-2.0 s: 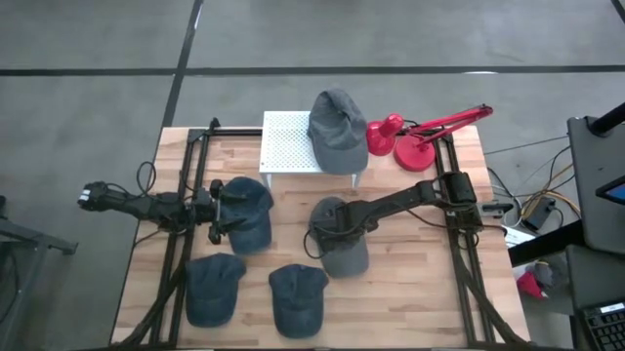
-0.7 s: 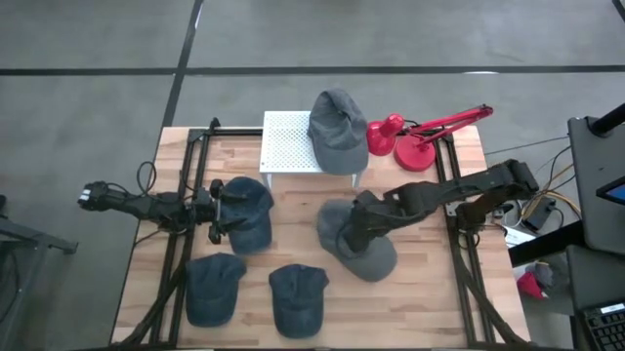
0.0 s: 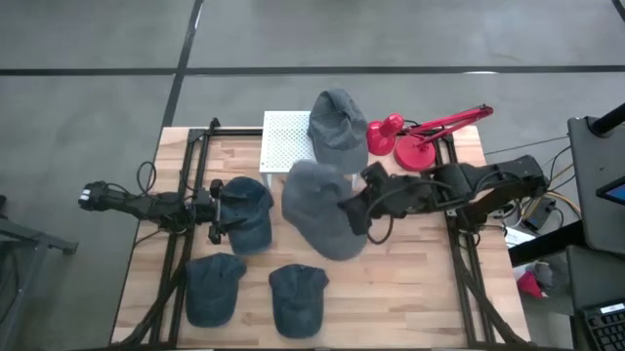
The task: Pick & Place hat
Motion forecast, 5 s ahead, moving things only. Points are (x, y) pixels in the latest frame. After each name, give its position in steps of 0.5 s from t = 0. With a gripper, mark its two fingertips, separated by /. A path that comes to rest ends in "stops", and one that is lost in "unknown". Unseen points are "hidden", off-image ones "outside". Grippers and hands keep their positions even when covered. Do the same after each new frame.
gray baseball cap: (323, 210) (337, 139) (345, 117) (338, 116) (334, 118) (336, 124) stops
robot's right gripper: (339, 204)/(339, 204) (352, 138)/(352, 138) (355, 113)/(355, 113) (347, 109)/(347, 109) (340, 113)/(340, 113) (350, 122)/(350, 122) (355, 123)/(355, 123) (355, 124)/(355, 124) (350, 131)/(358, 130) (358, 129)/(367, 126) (375, 169)/(380, 165)

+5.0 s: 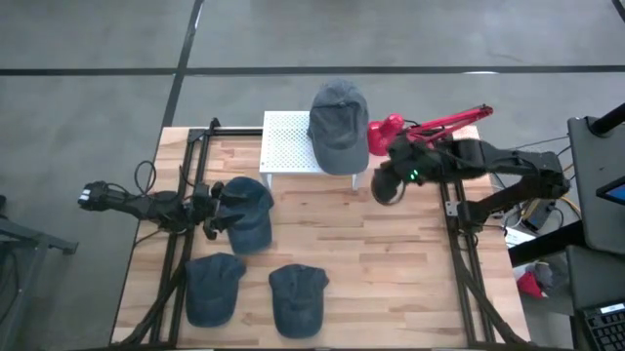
robot's left gripper: (247, 200)/(244, 214) (245, 194)/(244, 208) (241, 192)/(249, 204) (240, 200)/(253, 208) (240, 207)/(257, 210) (242, 206)/(261, 207) (245, 205)/(265, 206) (246, 205)/(265, 206) (246, 206)/(270, 207) stops
robot's right gripper: (375, 169)/(380, 165) (372, 188)/(374, 186) (386, 188)/(387, 186) (398, 190)/(399, 188) (402, 185)/(402, 183) stops

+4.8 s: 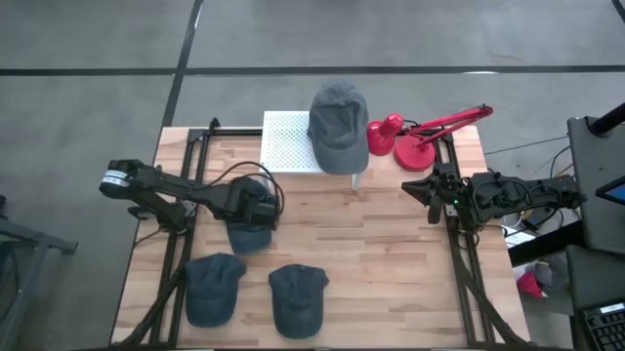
dark blue baseball cap: (247, 214) (247, 214) (245, 215) (241, 220) (239, 221) (229, 215) (222, 198) (231, 167) (255, 137) (273, 127) (283, 131)
robot's left gripper: (250, 205)/(273, 203) (253, 211)/(276, 211) (252, 218)/(272, 220) (259, 221)/(268, 221) (265, 220)/(265, 220) (257, 213)/(257, 213) (245, 194)/(245, 194) (249, 157)/(249, 157) (277, 130)/(277, 130) (295, 117)/(295, 117) (302, 124)/(302, 124)

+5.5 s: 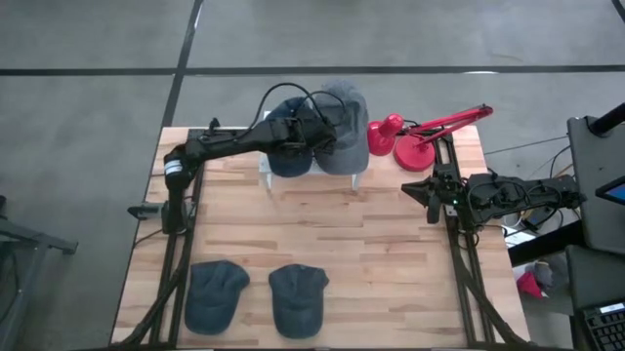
robot's left gripper: (311, 130)/(312, 130) (310, 129)/(313, 130) (308, 128)/(312, 129) (307, 125)/(312, 126) (303, 125)/(307, 126) (302, 123)/(307, 125) (307, 126)/(312, 129) (300, 119)/(315, 127) (295, 118)/(310, 127) (279, 139)/(295, 147) (273, 183)/(289, 190)

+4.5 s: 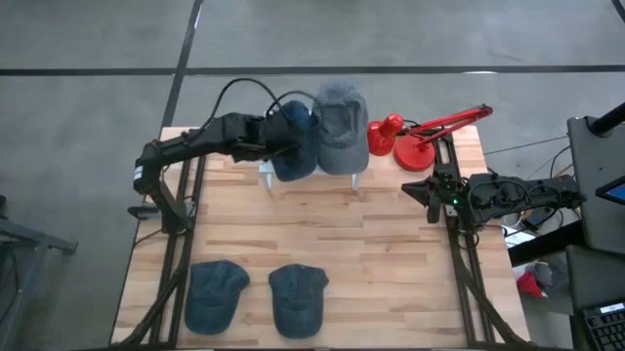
dark blue baseball cap: (214, 296) (214, 296) (214, 296) (214, 296) (214, 296) (214, 296) (214, 296) (214, 296) (219, 289) (239, 274) (261, 226)
robot's left gripper: (279, 139)/(295, 147) (273, 183)/(289, 190) (254, 238)/(272, 240) (238, 265)/(256, 265) (235, 262)/(253, 263) (220, 282)/(239, 282) (211, 288)/(229, 288) (215, 293)/(232, 293) (230, 288)/(236, 289) (252, 273)/(253, 273) (266, 226)/(266, 226)

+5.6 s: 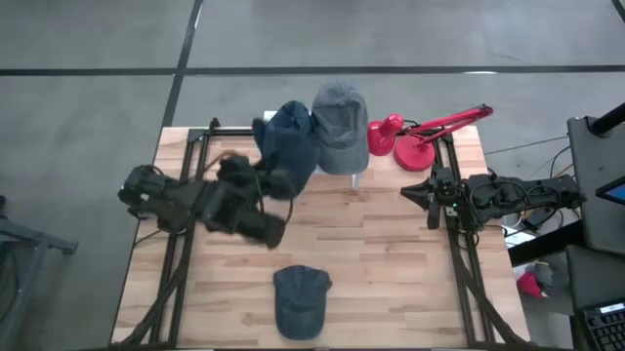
dark blue baseball cap: (285, 158) (290, 121) (287, 120) (287, 126) (286, 130) (285, 132) (285, 126) (281, 118) (279, 121) (281, 130) (282, 136)
robot's left gripper: (272, 150)/(273, 150) (281, 107)/(282, 107) (280, 105)/(281, 105) (284, 116)/(284, 115) (282, 120)/(283, 120) (282, 123)/(282, 122) (285, 115)/(286, 114) (278, 104)/(279, 104) (275, 118)/(276, 118) (277, 128)/(278, 128) (285, 129)/(286, 128)

